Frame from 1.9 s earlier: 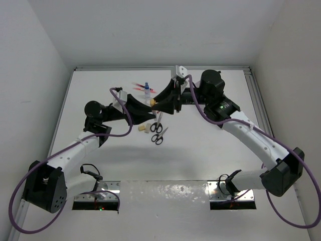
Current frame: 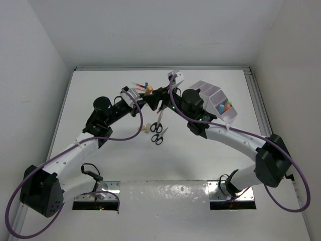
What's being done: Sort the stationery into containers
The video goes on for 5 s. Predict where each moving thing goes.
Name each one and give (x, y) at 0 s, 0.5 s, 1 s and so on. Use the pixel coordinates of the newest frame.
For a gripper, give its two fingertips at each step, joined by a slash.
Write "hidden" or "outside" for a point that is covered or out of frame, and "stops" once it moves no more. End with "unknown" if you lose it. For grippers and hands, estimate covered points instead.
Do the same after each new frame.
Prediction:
robot's right gripper: (144, 96)/(152, 91) (146, 93)/(147, 92) (146, 93)/(148, 92) (147, 93)/(148, 92) (143, 95)/(151, 91) (148, 91)/(157, 86) (149, 90)/(151, 89) (148, 91)/(150, 90) (147, 92)/(149, 91) stops

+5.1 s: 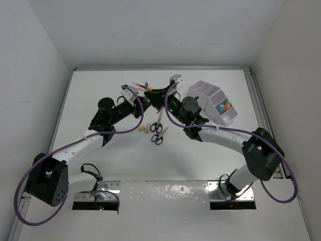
orange-capped highlighter: (148, 93) (148, 93) (148, 92) (147, 91) (148, 93) (148, 94) (148, 96) (147, 97) (145, 96) (147, 96) (165, 95)
robot's left gripper: (149, 99)/(152, 102) (150, 96)/(153, 100) (151, 94)/(153, 99) (150, 93)/(153, 97) (150, 93)/(153, 98) (150, 97)/(153, 101) (150, 101)/(153, 104) (148, 101)/(151, 104) (148, 99)/(151, 103) (148, 96)/(151, 99) (145, 87)/(152, 100)
robot's right gripper: (146, 93)/(148, 91) (145, 95)/(150, 92) (147, 96)/(156, 89) (148, 87)/(158, 79) (148, 81)/(149, 80) (147, 90)/(149, 88) (146, 93)/(148, 92) (143, 95)/(145, 93) (141, 94)/(143, 91) (142, 94)/(143, 94) (156, 96)/(158, 95)

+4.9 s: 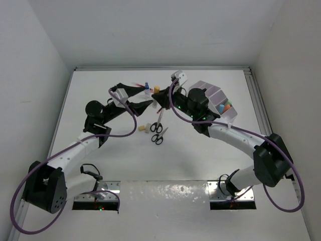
orange-capped highlighter: (156, 96) (203, 89) hidden hidden hidden hidden (222, 112) stops
robot's left gripper: (146, 89)/(153, 100) (142, 84)/(151, 98) (139, 84)/(149, 97) (139, 84)/(149, 97) (139, 84)/(149, 96) (138, 83)/(148, 95) (137, 83)/(147, 92) (133, 79)/(144, 85) (140, 88)/(152, 96) (144, 89)/(148, 92) (144, 79)/(148, 82)
robot's right gripper: (153, 94)/(155, 92) (199, 88)/(202, 88) (228, 97)/(230, 98) (221, 100)/(223, 101) (218, 106)/(221, 107) (215, 106)/(225, 107) (219, 88)/(225, 88) (201, 92)/(211, 92) (197, 94)/(207, 94) (199, 96)/(208, 95) (200, 96)/(210, 95)

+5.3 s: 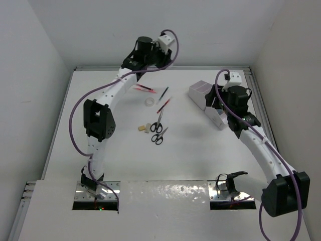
yellow eraser: (141, 128) hidden hidden hidden hidden (141, 128) (141, 128) (141, 128) hidden hidden (184, 62)
robot's left gripper: (169, 58)/(173, 62) (211, 84)/(214, 89) (219, 91)/(221, 97) (215, 96)/(218, 101) (216, 84)/(224, 96) (190, 56)/(191, 57) (130, 79)/(135, 79) (136, 101)/(139, 109) (141, 120)/(144, 131) (141, 126)/(142, 129) (159, 78)/(161, 81)
robot's right gripper: (207, 95)/(218, 96) (235, 100)/(247, 104) (235, 107)/(247, 111) (233, 109)/(247, 112) (233, 109)/(247, 112) (228, 105)/(230, 105) (215, 103)/(221, 105) (205, 106)/(212, 108) (207, 107)/(214, 108) (212, 108)/(220, 110) (213, 108)/(221, 110)

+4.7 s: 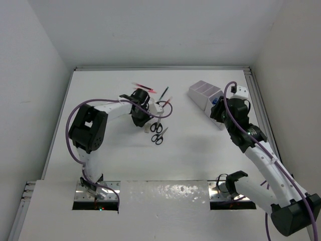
yellow eraser: hidden (184, 62) (197, 77) (198, 81) (198, 82) (198, 82) hidden hidden hidden hidden hidden
robot's left gripper: (141, 123)/(142, 126) (181, 64)/(183, 66) (196, 80)/(198, 81) (197, 83)/(199, 84) (196, 83)/(198, 84) (194, 83)/(199, 86) (191, 75)/(198, 81) (139, 117)/(146, 120) (140, 128)/(148, 133) (146, 129)/(148, 130) (145, 125)/(146, 125)
robot's right gripper: (213, 108)/(221, 110) (214, 109)/(222, 111) (216, 109)/(225, 111) (219, 111)/(227, 113) (220, 112)/(229, 114) (220, 112)/(229, 114) (220, 112)/(229, 114) (212, 114)/(219, 116) (214, 114)/(222, 116) (217, 114)/(225, 116) (219, 114)/(227, 115)

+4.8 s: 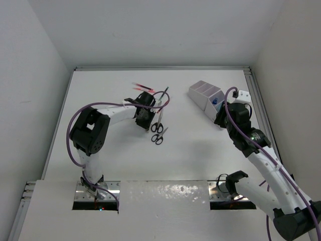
off-white eraser: (147, 128) hidden hidden hidden (182, 66) (195, 72) (200, 77) (198, 79) hidden (197, 87) (197, 87)
robot's left gripper: (146, 128)/(147, 129) (144, 121)/(147, 122) (143, 130)/(149, 133) (145, 130)/(148, 132) (173, 75)/(175, 77) (197, 84)/(199, 85) (198, 77)/(200, 79) (195, 83)/(198, 84) (195, 82)/(199, 84) (193, 77)/(201, 81) (148, 60)/(156, 60)
robot's right gripper: (218, 114)/(226, 116) (219, 113)/(227, 115) (220, 113)/(228, 115) (221, 113)/(230, 115) (219, 114)/(228, 116) (220, 116)/(229, 118) (218, 118)/(227, 119) (216, 119)/(226, 119) (217, 119)/(227, 119) (217, 116)/(227, 117) (212, 111)/(221, 112)

